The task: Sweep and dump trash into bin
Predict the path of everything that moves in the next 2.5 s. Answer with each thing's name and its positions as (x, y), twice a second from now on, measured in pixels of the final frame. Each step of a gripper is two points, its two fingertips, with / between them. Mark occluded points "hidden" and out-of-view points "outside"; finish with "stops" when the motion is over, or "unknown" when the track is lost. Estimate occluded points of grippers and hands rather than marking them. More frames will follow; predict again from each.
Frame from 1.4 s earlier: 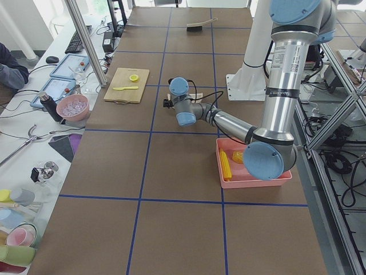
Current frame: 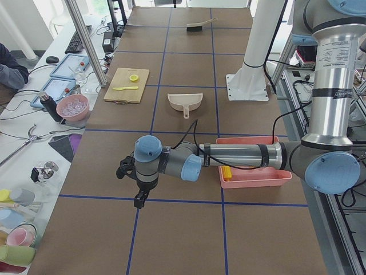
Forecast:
robot's left gripper: (142, 205)/(152, 186) (150, 210)/(151, 189) (154, 201)/(155, 180) (166, 203)/(166, 182) (178, 207)/(176, 185) (178, 201)/(176, 180)

